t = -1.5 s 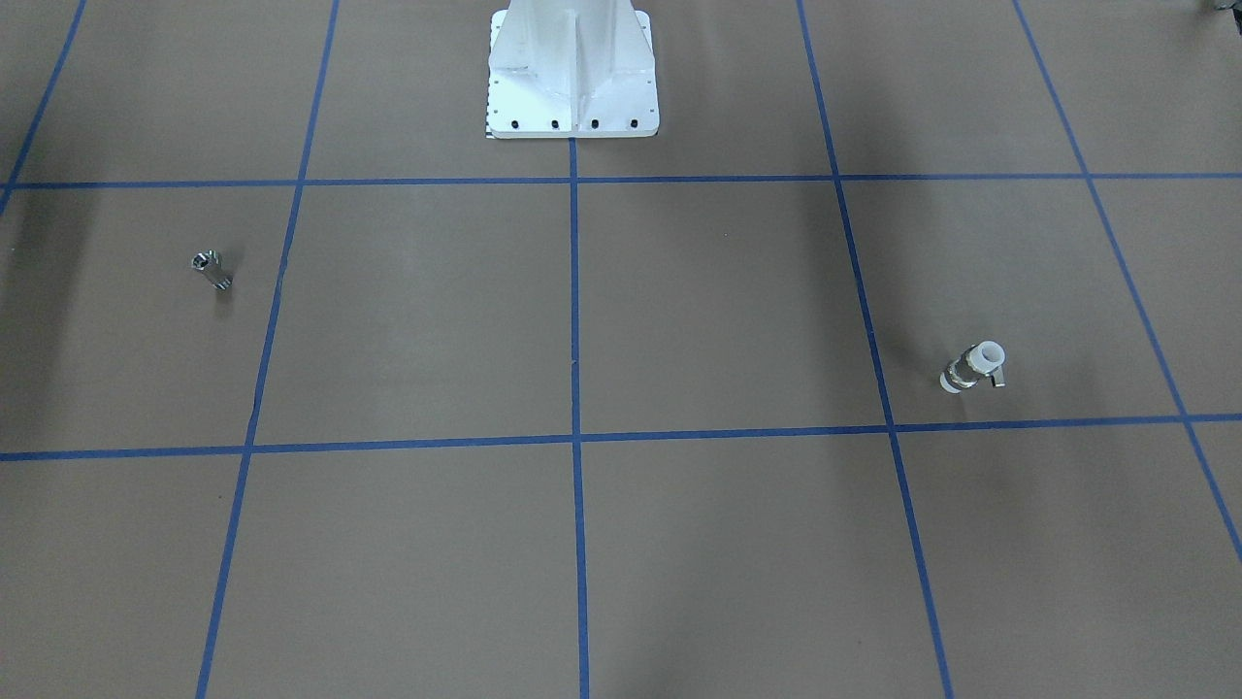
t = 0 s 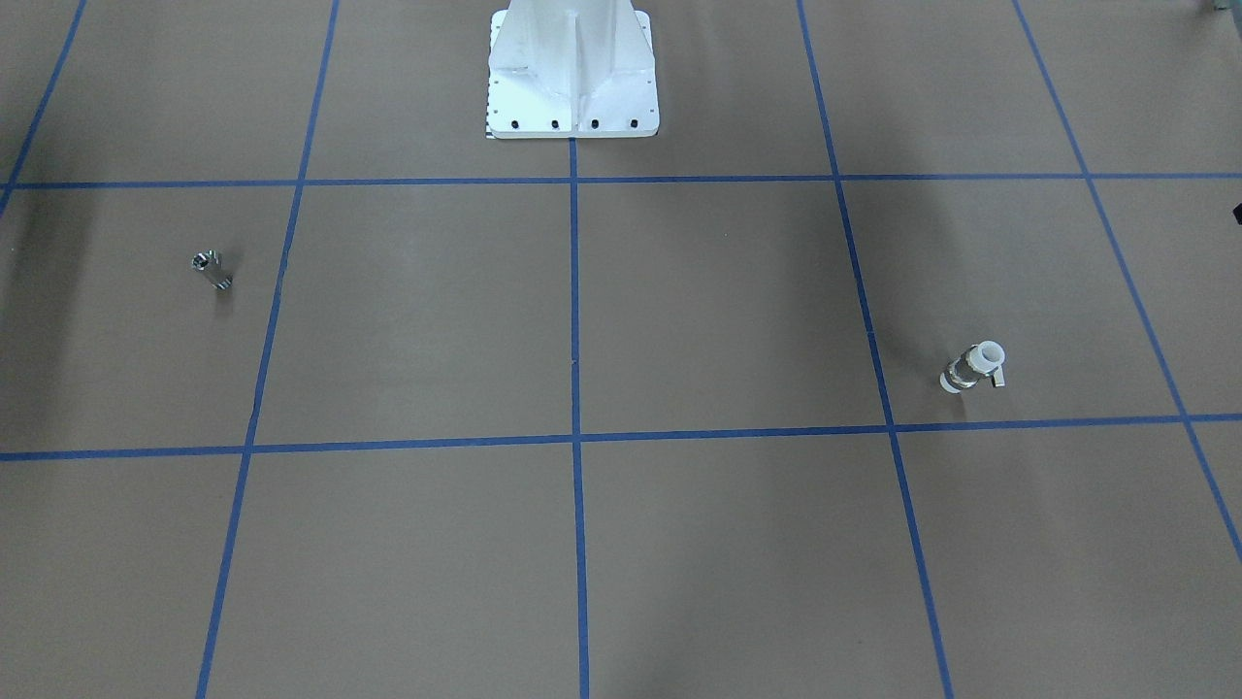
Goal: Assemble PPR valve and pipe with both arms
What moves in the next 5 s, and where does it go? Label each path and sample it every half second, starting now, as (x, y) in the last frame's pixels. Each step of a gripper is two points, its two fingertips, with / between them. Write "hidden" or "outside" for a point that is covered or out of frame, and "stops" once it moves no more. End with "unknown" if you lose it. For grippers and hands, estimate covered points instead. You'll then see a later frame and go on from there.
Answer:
white PPR valve: (972, 367) (972, 367) (972, 367) (972, 367) (972, 367) (951, 362) (875, 344) (798, 325) (720, 310) (637, 309) (576, 309)
robot's left gripper: outside/(1236, 224) (1138, 284)/(1064, 268) (1048, 322)/(978, 308) (1018, 364)/(949, 353) (1001, 365)/(934, 355) (990, 365)/(937, 356) (974, 359)/(941, 353) (911, 332)/(875, 329) (724, 299)/(689, 300) (615, 298)/(581, 301) (594, 295)/(561, 298)

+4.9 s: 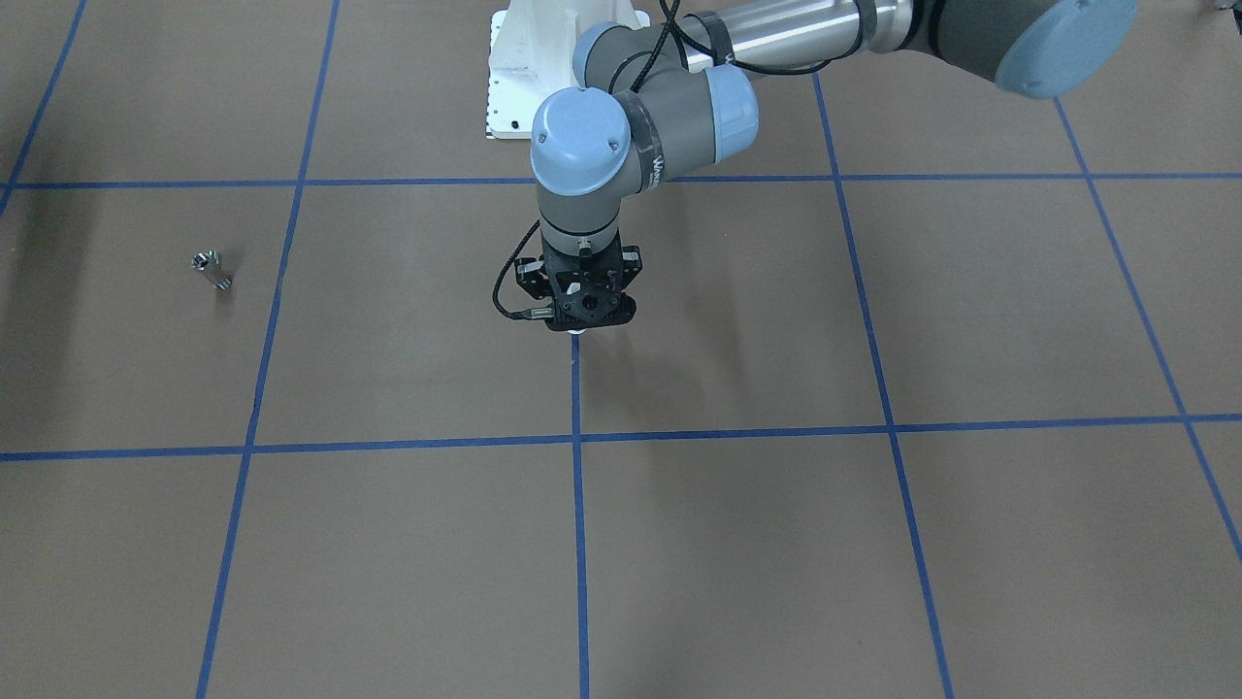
robot's left gripper: (596, 295)/(562, 298) (592, 296)/(559, 299) (602, 293)/(548, 297) (612, 279)/(539, 283) (749, 259)/(672, 253) (961, 279)/(877, 259) (1174, 291)/(1086, 261) (1195, 286)/(1107, 256) stops
robot's right gripper: outside outside outside outside outside outside (41, 278)/outside (168, 285)/(92, 284) (216, 275)/(144, 275) (229, 269)/(161, 268) (229, 268)/(177, 268)

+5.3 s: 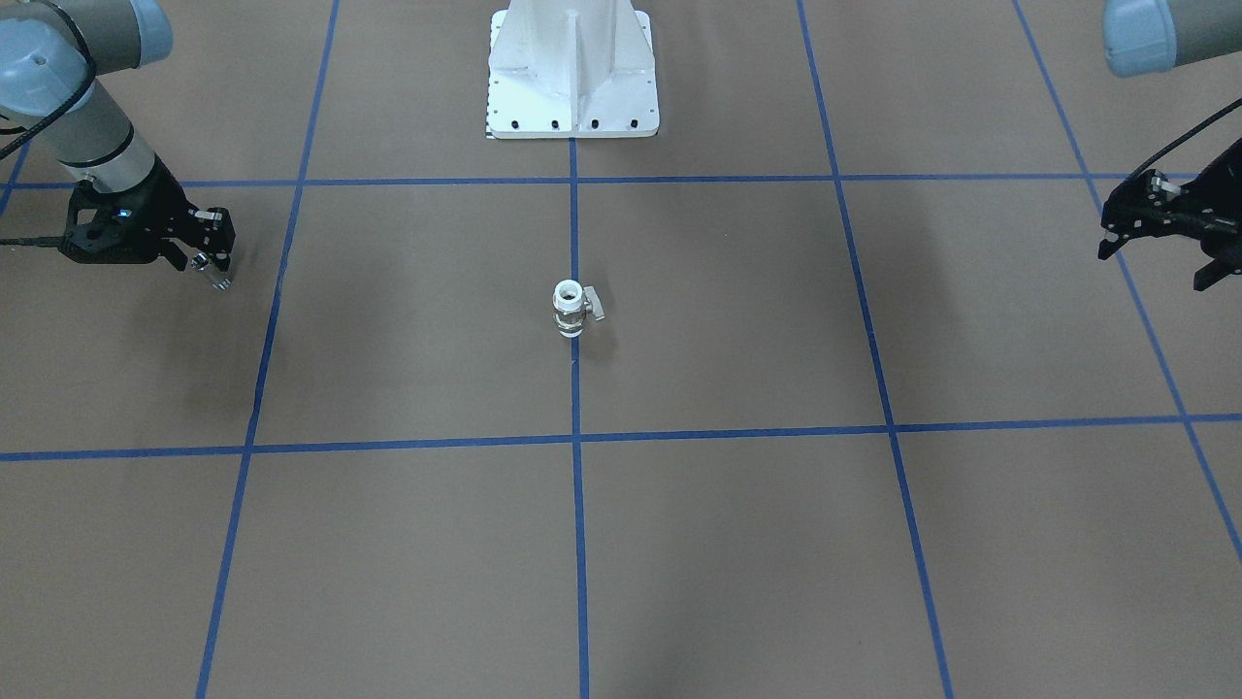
small metal pipe fitting: (212, 268) (237, 275) (262, 282) (302, 287) (394, 284) (486, 280) (536, 278) (567, 276) stops
robot's left gripper: (1191, 285)/(1103, 255) (1190, 285)/(1103, 254) (1195, 282)/(1108, 252) outside/(1196, 251) outside stops
robot's right gripper: (226, 269)/(186, 268) (223, 268)/(195, 268) (238, 269)/(219, 270) (309, 288)/(288, 288) (395, 280)/(373, 278) (495, 272)/(473, 268) (567, 277)/(546, 270) (579, 275)/(559, 267) stops

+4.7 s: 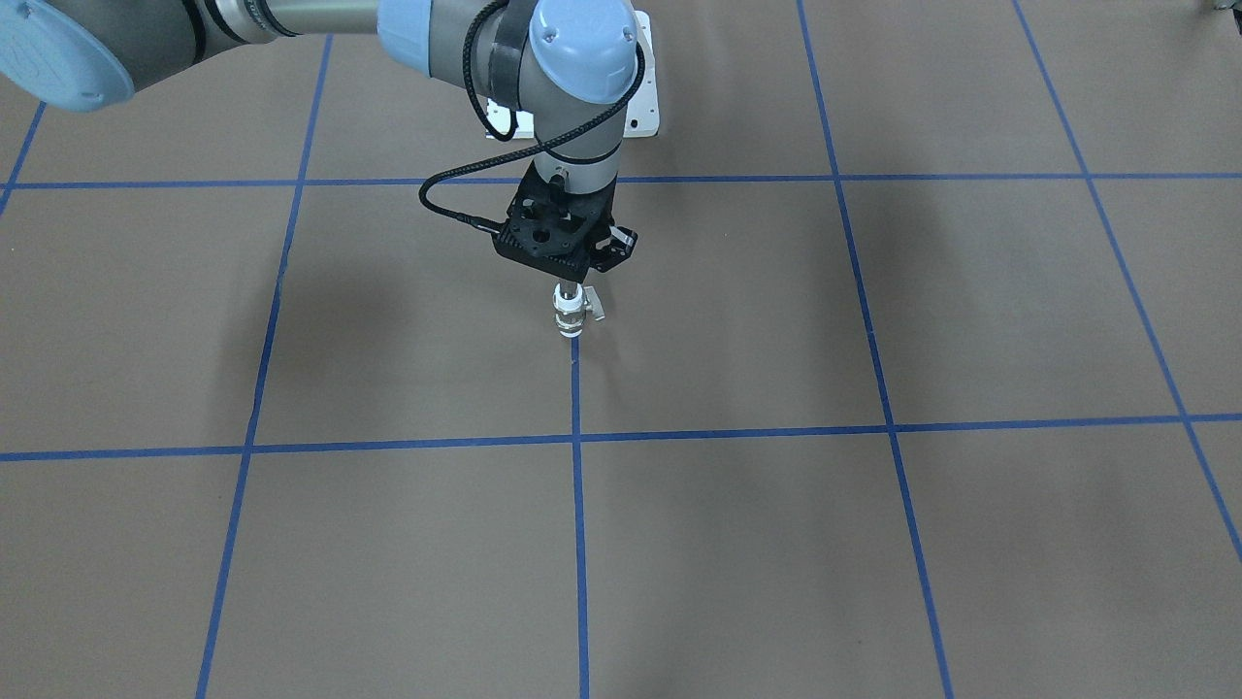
robot's right gripper: (580, 280)/(560, 273) (579, 281)/(559, 274) (579, 280)/(559, 273) (580, 279)/(560, 272) (581, 279)/(561, 272) (583, 280)/(562, 273) (580, 279)/(560, 272) (579, 279)/(559, 273) (579, 280)/(559, 273) (585, 282)/(549, 270) (606, 279)/(535, 257)

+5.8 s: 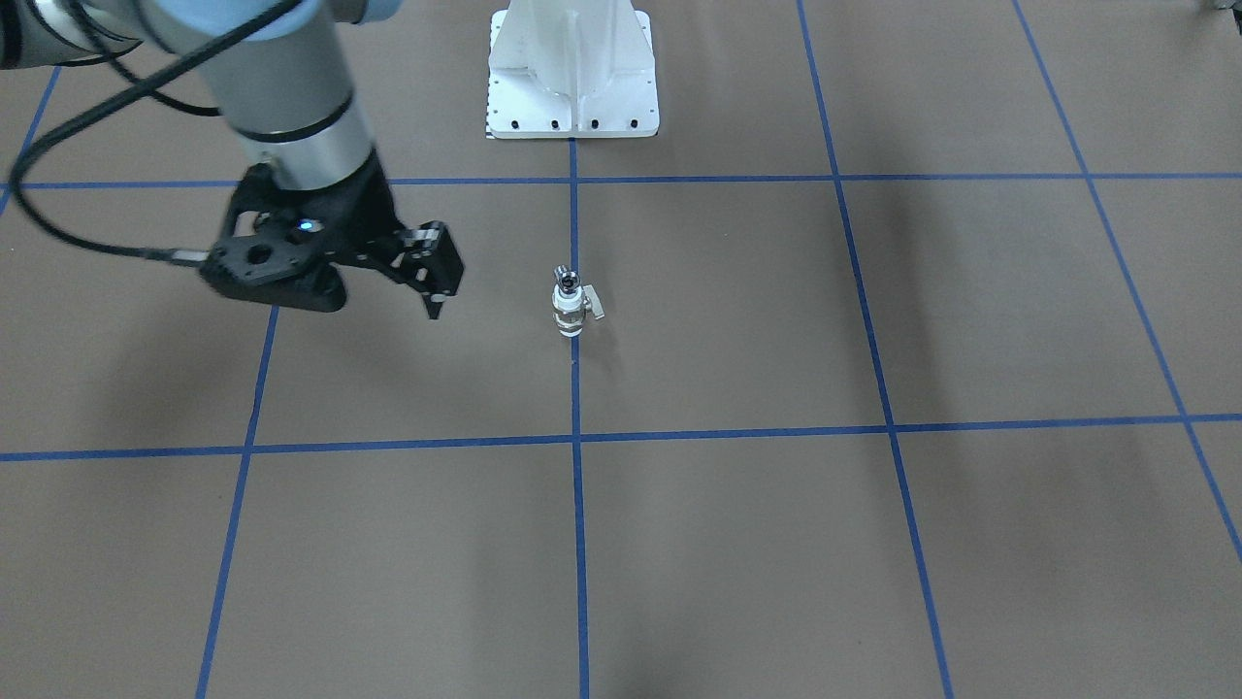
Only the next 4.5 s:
robot's right gripper: (435, 312)/(340, 299) (145, 355)/(35, 363) outside outside outside outside stops

